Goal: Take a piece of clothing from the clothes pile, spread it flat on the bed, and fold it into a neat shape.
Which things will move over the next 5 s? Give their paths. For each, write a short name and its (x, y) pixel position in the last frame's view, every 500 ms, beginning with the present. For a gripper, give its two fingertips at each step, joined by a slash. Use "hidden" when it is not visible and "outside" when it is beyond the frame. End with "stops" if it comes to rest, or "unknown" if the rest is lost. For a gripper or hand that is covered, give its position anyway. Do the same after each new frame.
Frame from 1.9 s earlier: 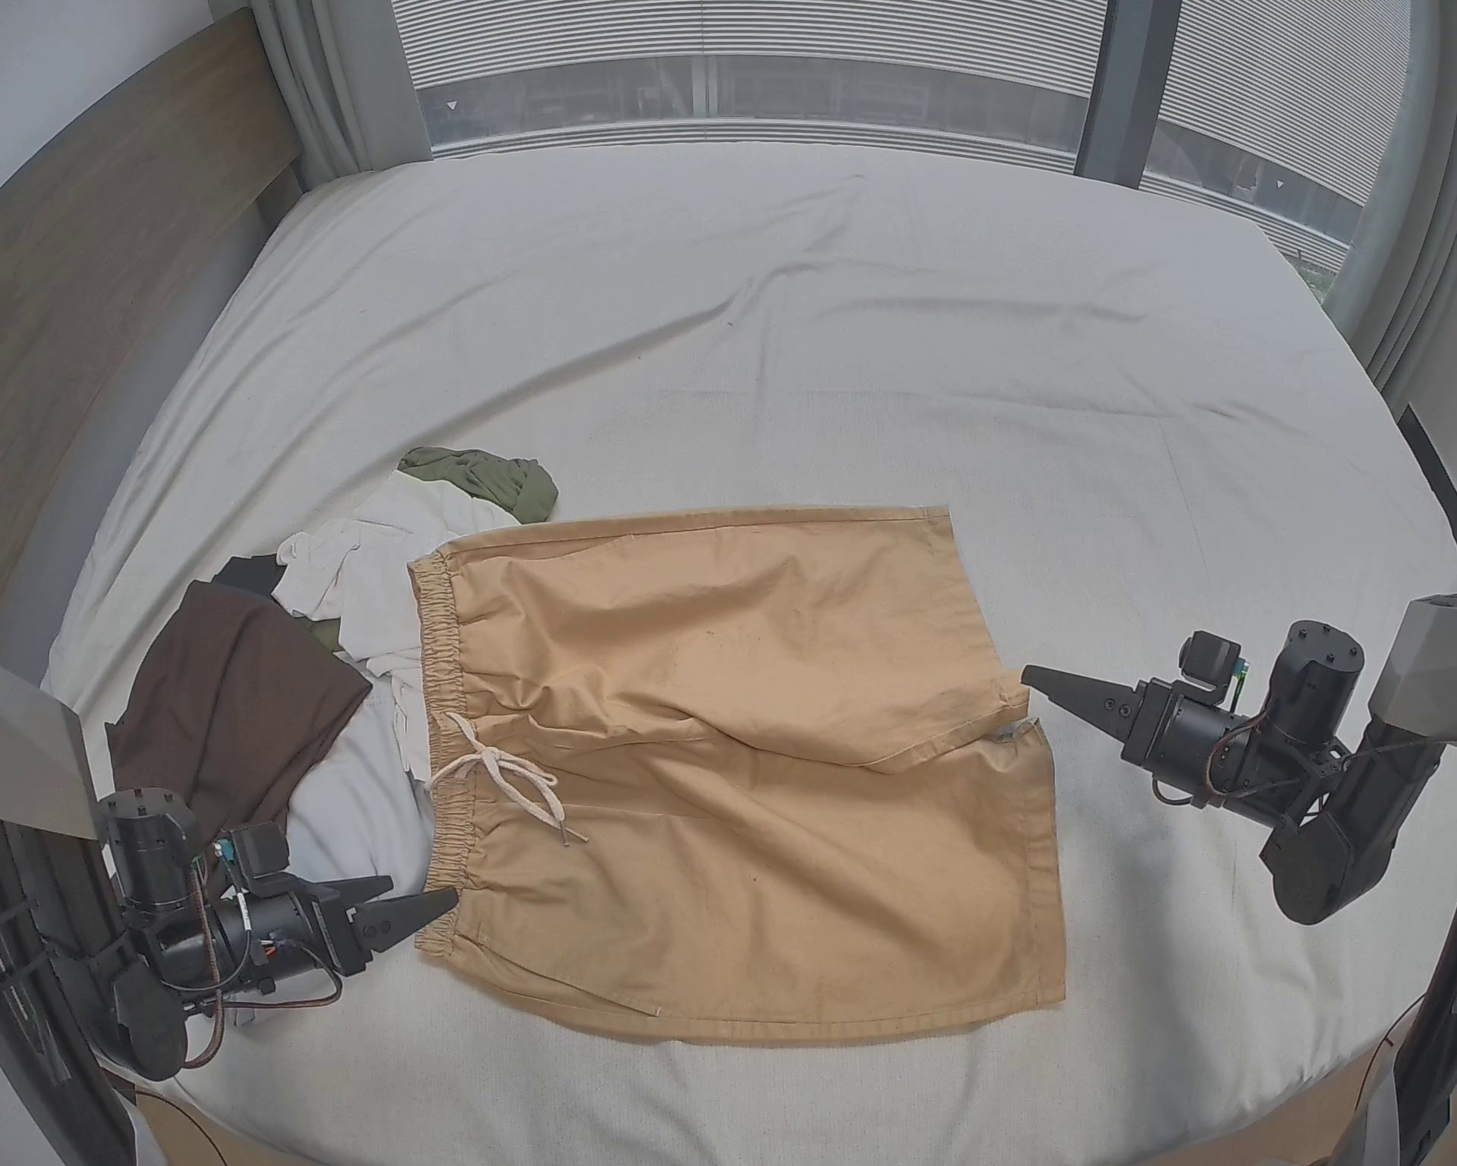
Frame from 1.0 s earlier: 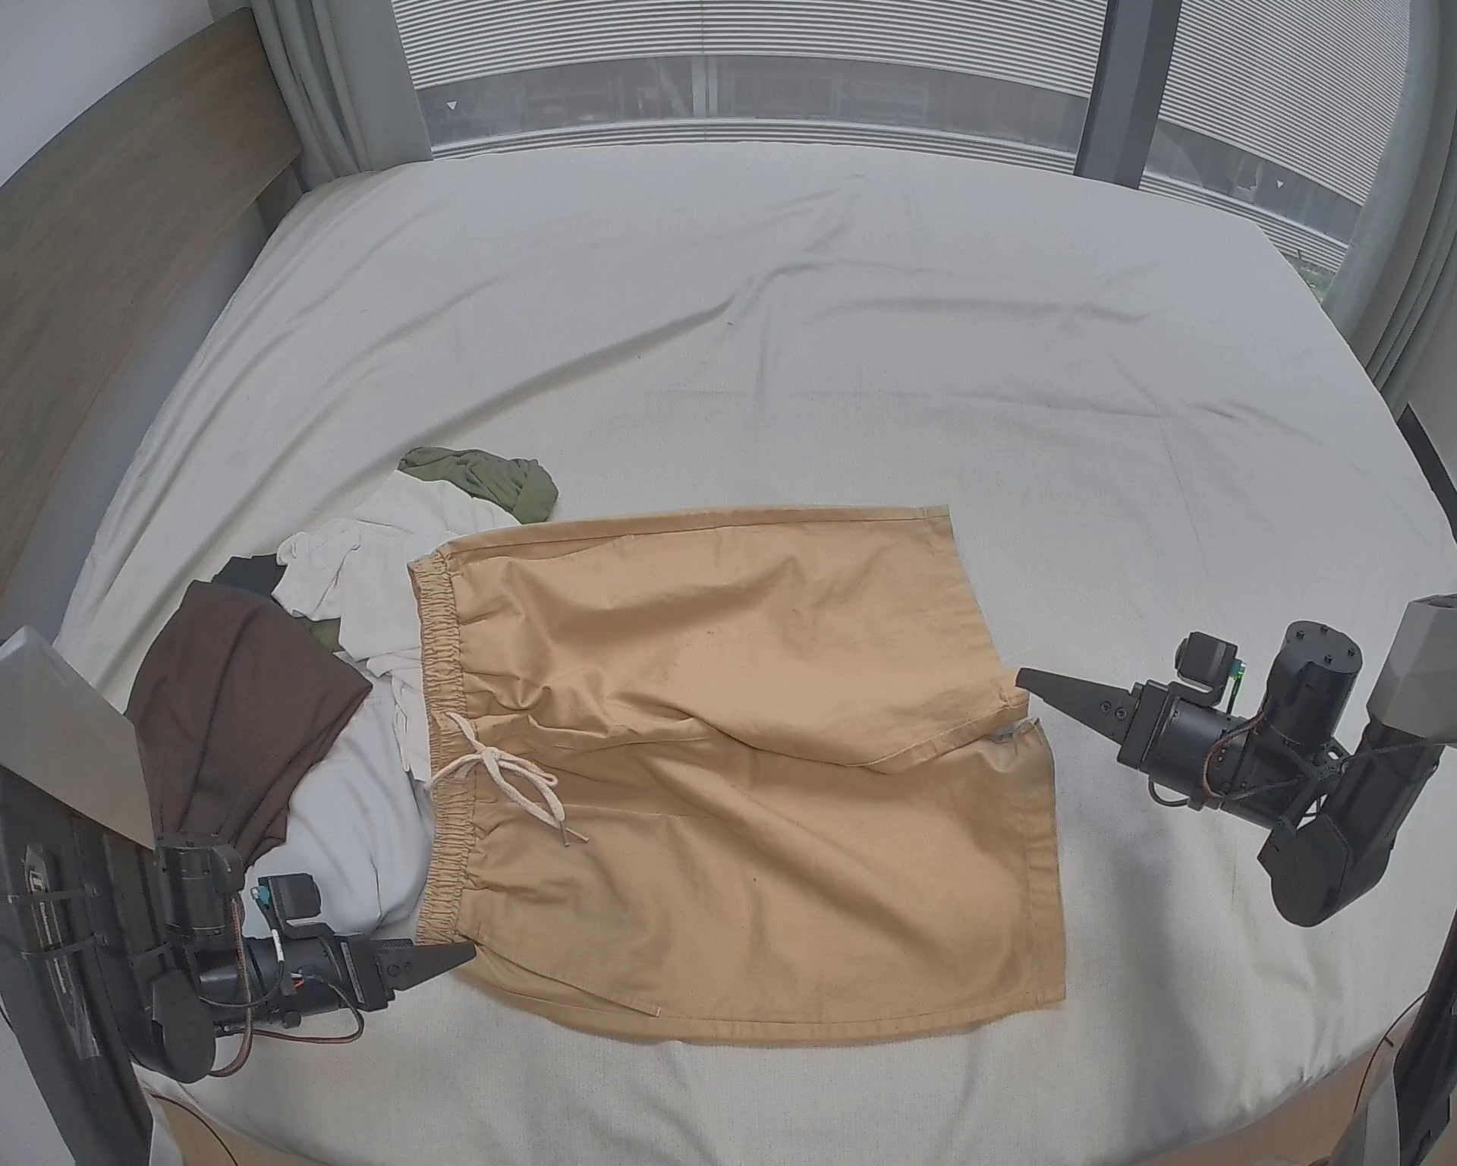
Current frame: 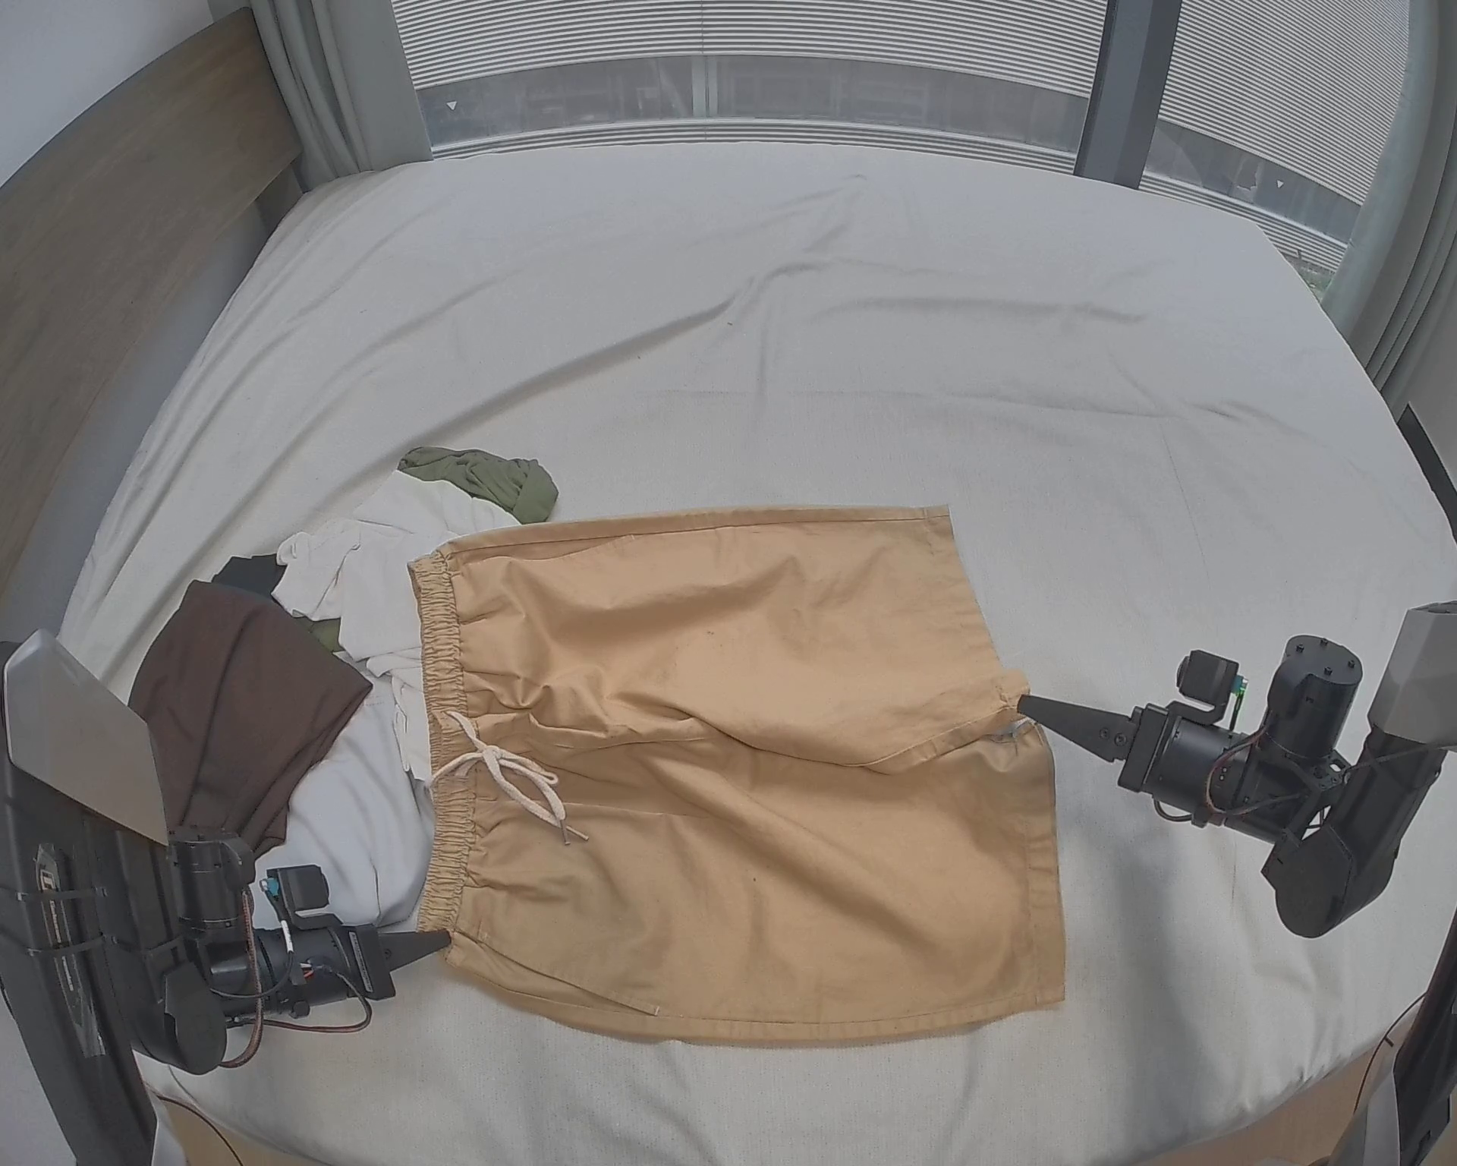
robot's left gripper: (440, 936)/(444, 936) (443, 938)/(447, 939) (443, 941)/(447, 941) (443, 942)/(448, 942) (445, 942)/(450, 943) (446, 942)/(451, 942) (446, 941)/(451, 942) (438, 948)/(443, 948) (430, 897)/(434, 897) (415, 868)/(418, 867) (412, 908)/(415, 908)
robot's right gripper: (1025, 705)/(1057, 712) (1020, 854)/(1069, 840) (1028, 941)/(1079, 922) (1014, 985)/(1067, 965) (1008, 995)/(1061, 975) (1033, 985)/(1037, 984) (1034, 991)/(1037, 990) (1037, 1006)/(1040, 1005) (1049, 958)/(1052, 955) (1057, 906)/(1060, 903) (1056, 979)/(1058, 976)

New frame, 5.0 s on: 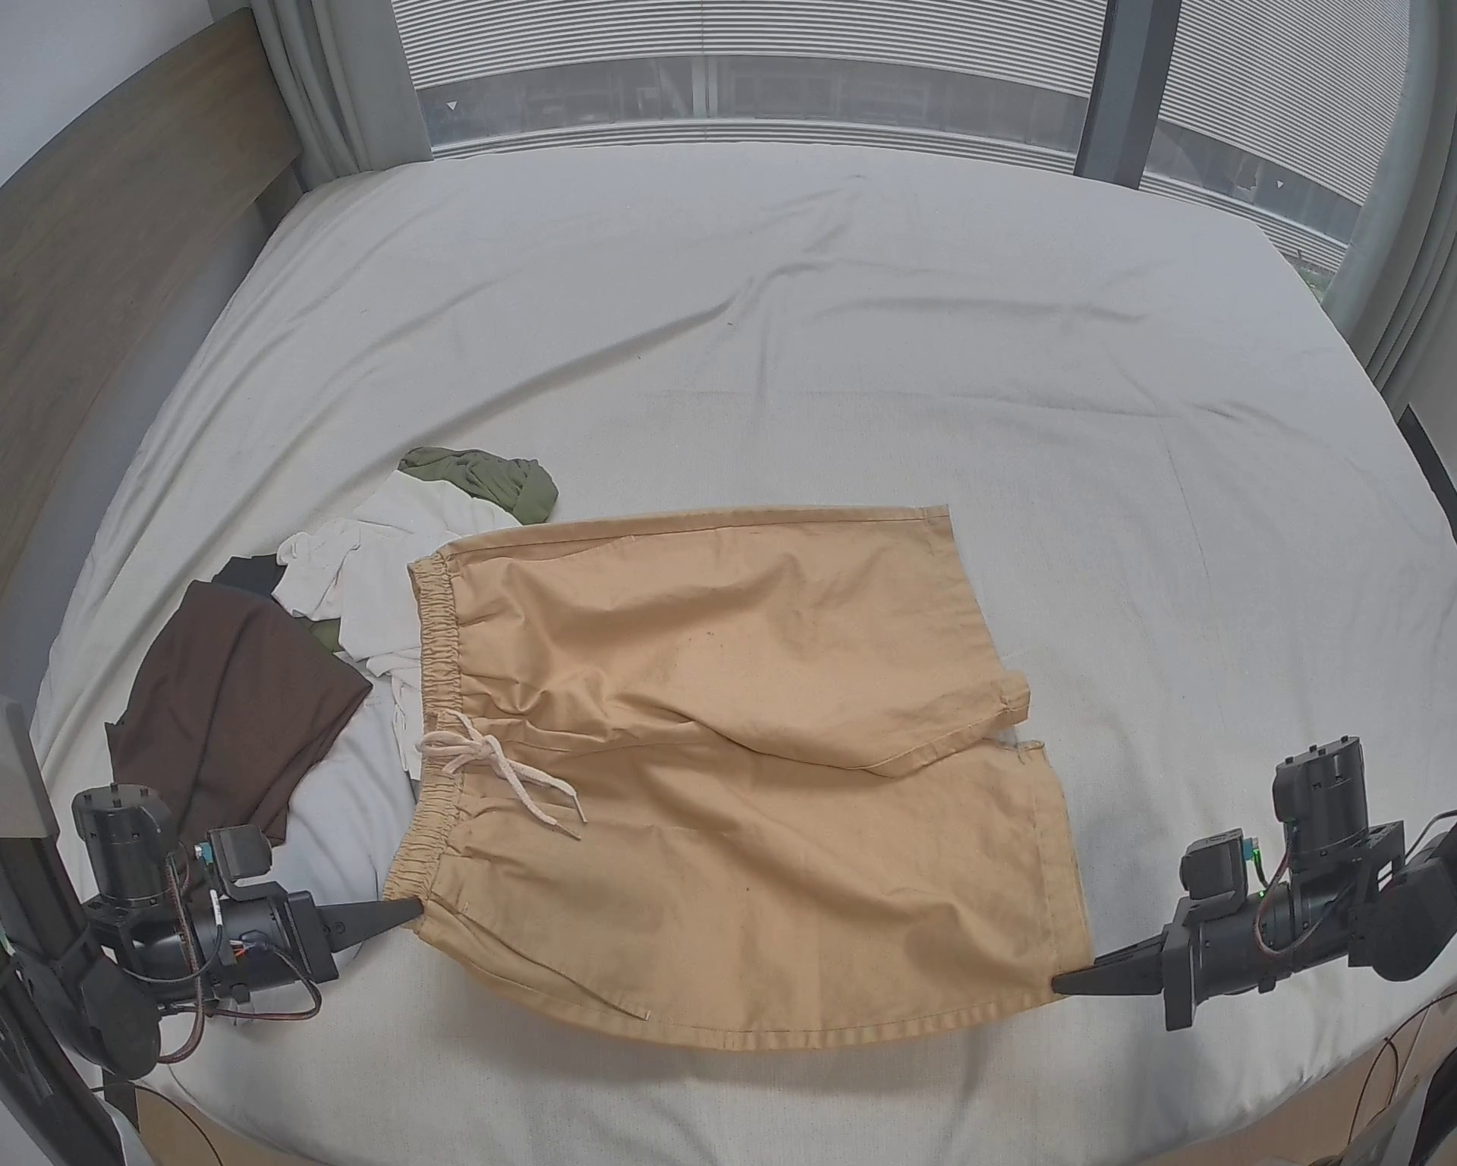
tan drawstring shorts: (738, 781) (733, 778) (728, 775) (724, 772) (730, 716) (736, 671) (739, 666) (736, 654) (736, 648) (737, 643) (738, 635)
robot's left gripper: (412, 908)/(415, 908) (391, 838)/(394, 838) (378, 802)/(380, 802) (377, 808)/(379, 807) (379, 741)/(381, 739) (379, 682)/(382, 679) (376, 662)/(378, 659) (369, 642)/(371, 637) (367, 623)/(370, 619) (387, 607)/(389, 603) (410, 585)/(413, 580)
robot's right gripper: (1056, 979)/(1058, 976) (1064, 910)/(1066, 906) (1064, 956)/(1066, 952) (1089, 917)/(1090, 912) (1120, 770)/(1121, 767) (1094, 644)/(1096, 644) (1052, 595)/(1054, 596) (1033, 510)/(1035, 511) (1011, 473)/(1014, 474) (993, 470)/(996, 471) (976, 459)/(979, 461)

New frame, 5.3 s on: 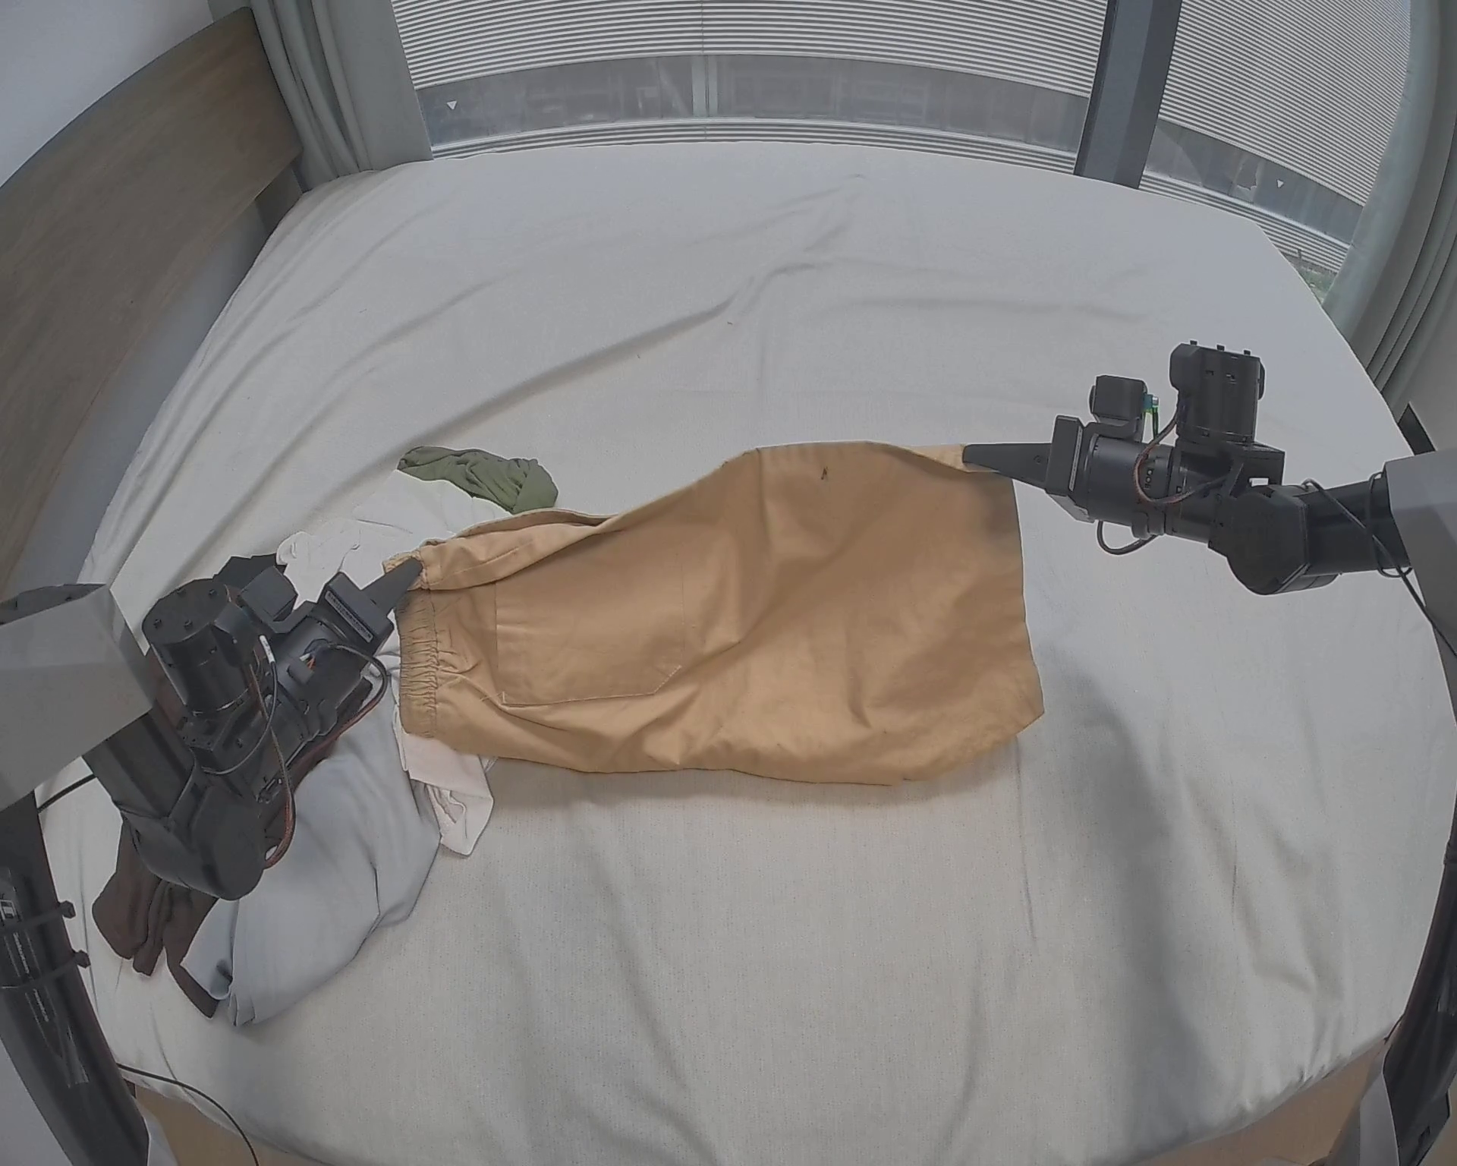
tan drawstring shorts: (738, 619) (733, 610) (731, 608) (719, 628) (713, 640) stops
robot's left gripper: (409, 568)/(412, 564) (407, 555)/(409, 550) (407, 555)/(410, 551) (374, 572)/(416, 509) (362, 575)/(401, 510) (367, 640)/(427, 625) (381, 676)/(444, 668) stops
robot's right gripper: (966, 451)/(968, 453) (960, 450)/(962, 451) (953, 448)/(955, 450) (928, 418)/(980, 447) (969, 464)/(1021, 498) (1029, 643)/(1077, 661) (988, 746)/(1041, 761) (957, 739)/(1012, 760) (931, 678)/(978, 708) (896, 725)/(944, 750) (884, 714)/(933, 736)

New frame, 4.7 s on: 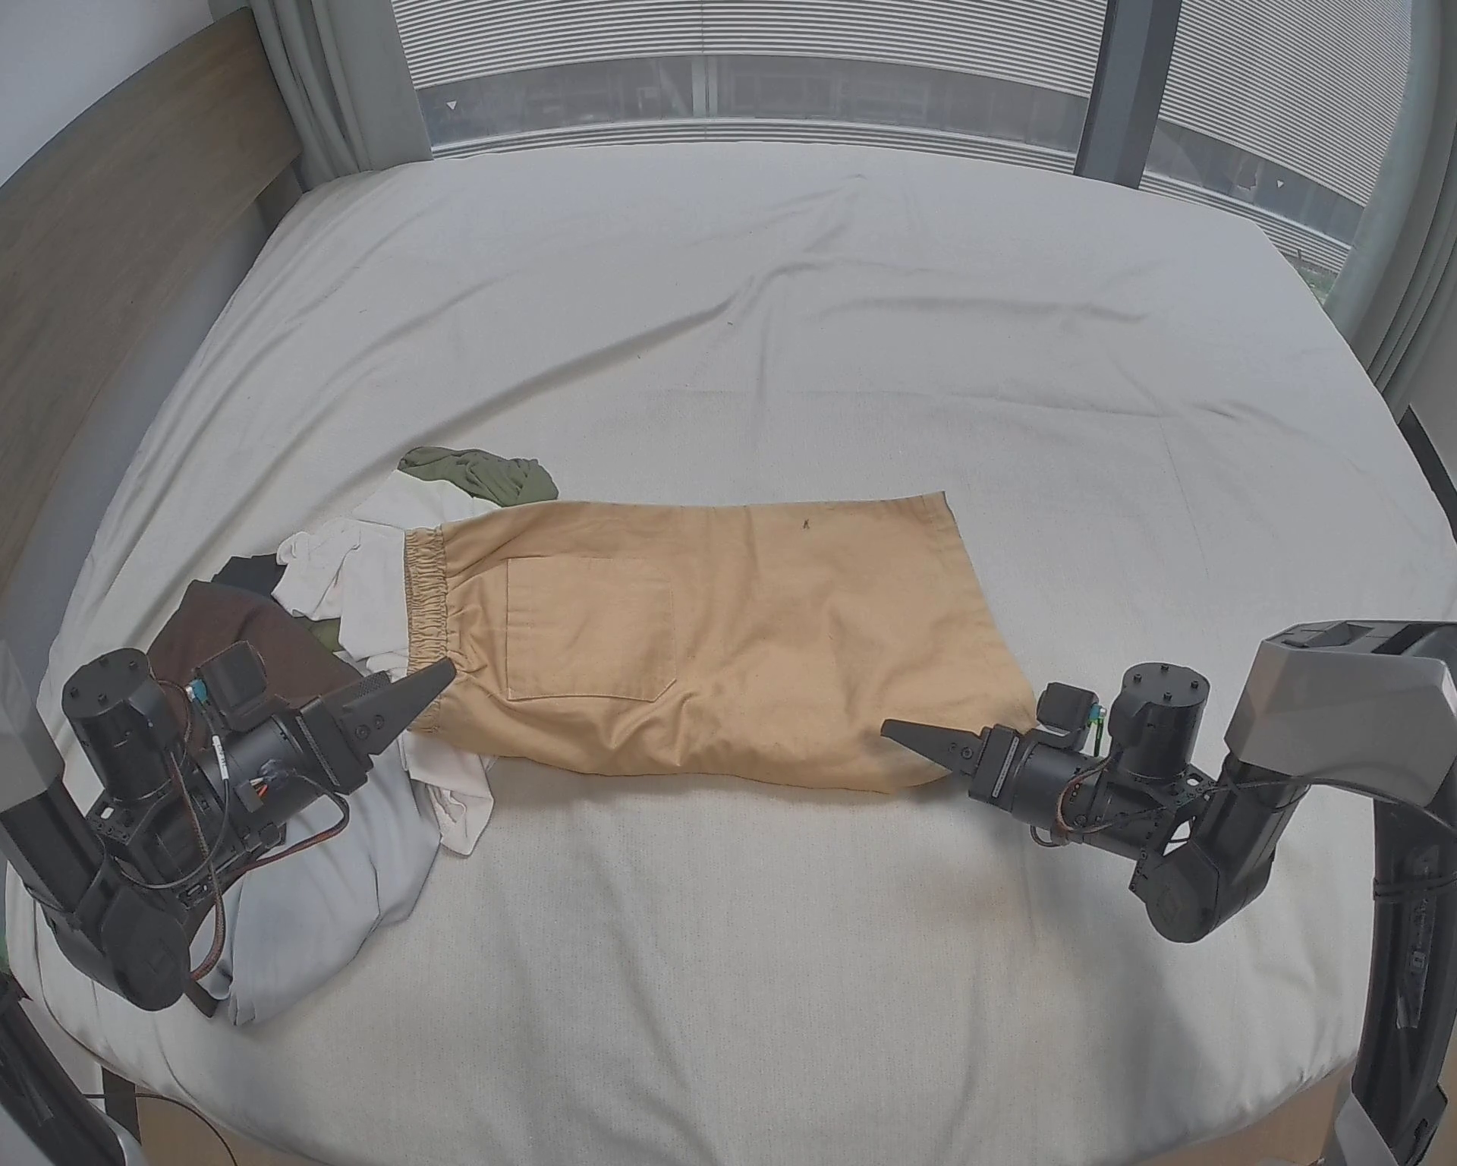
tan drawstring shorts: (713, 640) (713, 640) (724, 653) (744, 675) (799, 738) (835, 785) (840, 799) stops
robot's left gripper: (384, 676)/(446, 667) (385, 676)/(447, 667) (385, 673)/(446, 662) (387, 677)/(447, 664) (394, 687)/(454, 674) (409, 713)/(471, 703) (441, 754)/(506, 750) (465, 791)/(533, 789) (497, 841)/(571, 837) (521, 857)/(592, 837) (568, 826)/(630, 784)
robot's right gripper: (887, 721)/(936, 743) (882, 719)/(929, 740) (910, 742)/(912, 743) (947, 800)/(951, 800) (1021, 880)/(1024, 879) (1060, 922)/(1064, 921) (1021, 976)/(1085, 953) (959, 970)/(1016, 927) (1009, 778)/(1052, 761) (1044, 724)/(1083, 712) (1045, 725)/(1083, 712)

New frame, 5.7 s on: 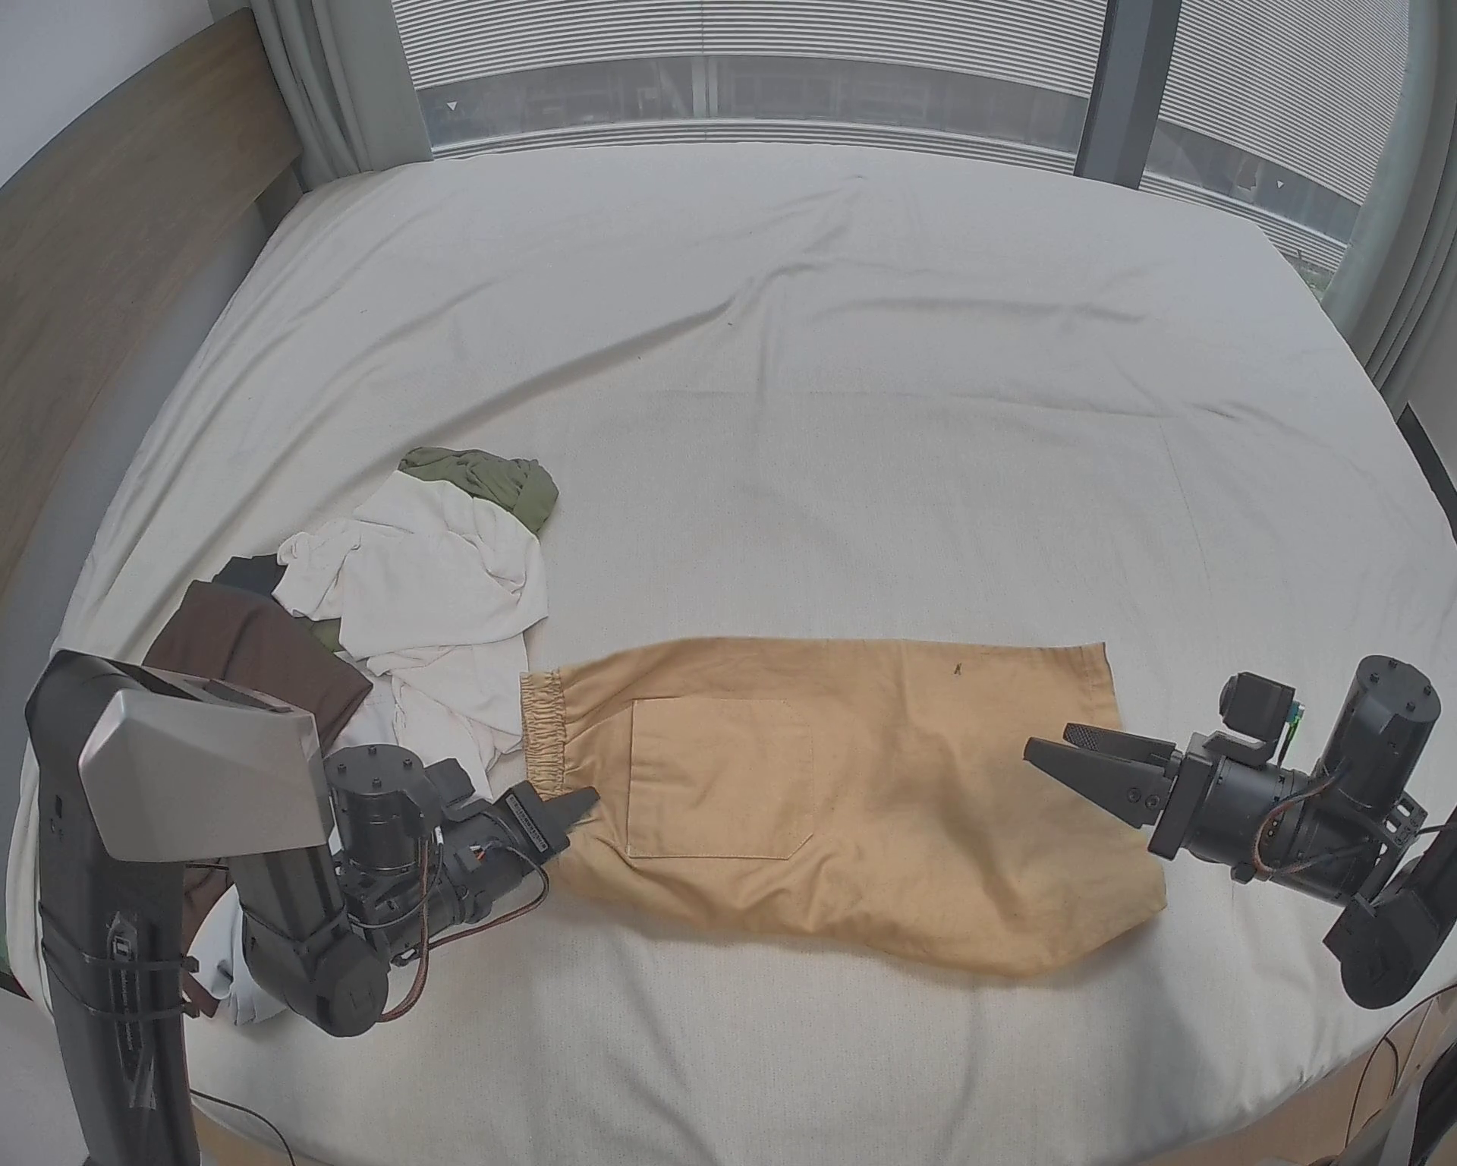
tan drawstring shorts: (840, 799) (795, 809) (722, 818) (778, 817) (834, 816) (863, 820) (868, 827) (878, 833) stops
robot's left gripper: (584, 797)/(592, 790) (504, 804)/(515, 799) (442, 791)/(452, 786) (547, 756)/(559, 753) (722, 745)/(736, 744) (831, 770)/(846, 770) (860, 794)/(875, 794) (821, 799)/(925, 799) (801, 779)/(909, 774) (690, 749)/(798, 742) (469, 707)/(538, 702)
robot's right gripper: (1033, 743)/(1071, 726) (1018, 777)/(1060, 759) (996, 807)/(1040, 783) (1009, 786)/(1047, 756) (1029, 738)/(1062, 711) (1053, 695)/(1085, 674) (1059, 688)/(1090, 668) (1059, 689)/(1089, 669) (1060, 691)/(1091, 671) (1040, 751)/(1081, 736) (1030, 804)/(1079, 795)

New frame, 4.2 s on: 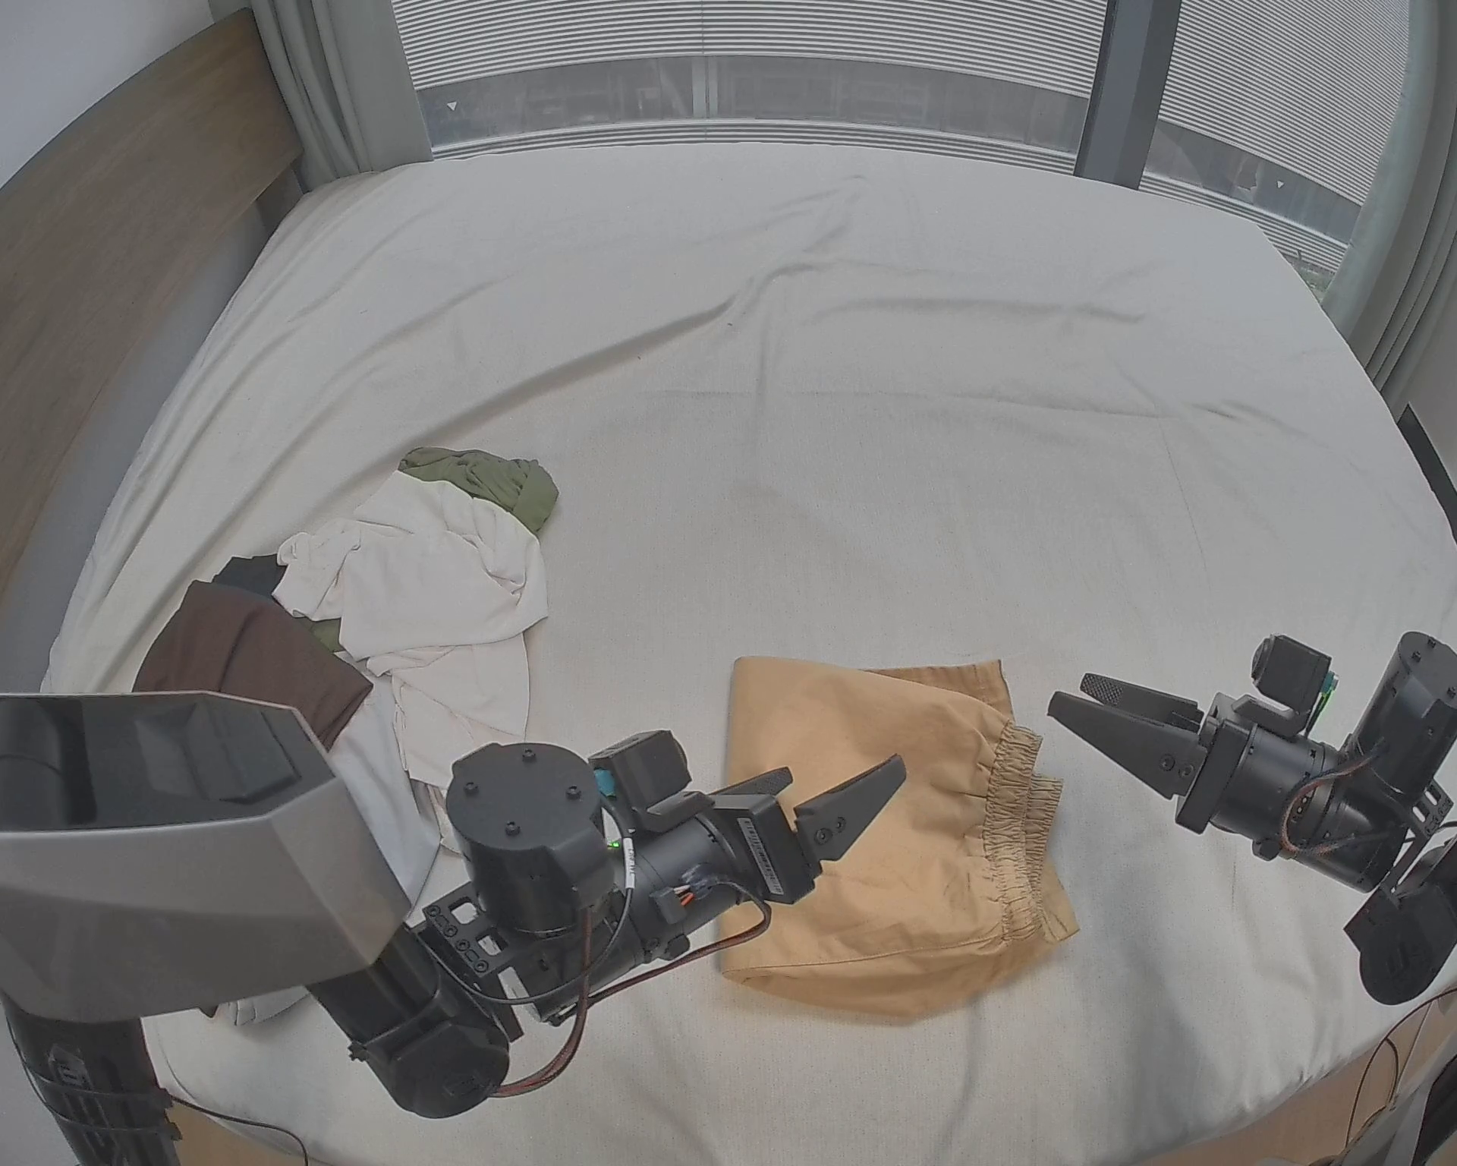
tan drawstring shorts: (883, 836) (883, 836) (883, 836) (883, 836) (883, 836) (883, 836) (886, 831) (883, 822) (874, 790) (861, 688) (847, 601)
robot's left gripper: (782, 770)/(893, 764) (585, 713)/(679, 698) (434, 725)/(500, 731) (421, 789)/(493, 826) (441, 817)/(515, 857) (444, 822)/(518, 862) (441, 821)/(519, 868) (440, 817)/(518, 864) (442, 818)/(519, 866) (444, 820)/(522, 869) (453, 828)/(531, 878)
robot's right gripper: (1059, 699)/(1090, 679) (1035, 772)/(1080, 759) (1041, 824)/(1094, 815) (1038, 889)/(1097, 881) (995, 918)/(1055, 911) (938, 925)/(994, 923) (959, 934)/(964, 934) (952, 907)/(957, 906) (949, 794)/(954, 793) (917, 645)/(922, 647) (903, 446)/(908, 451)

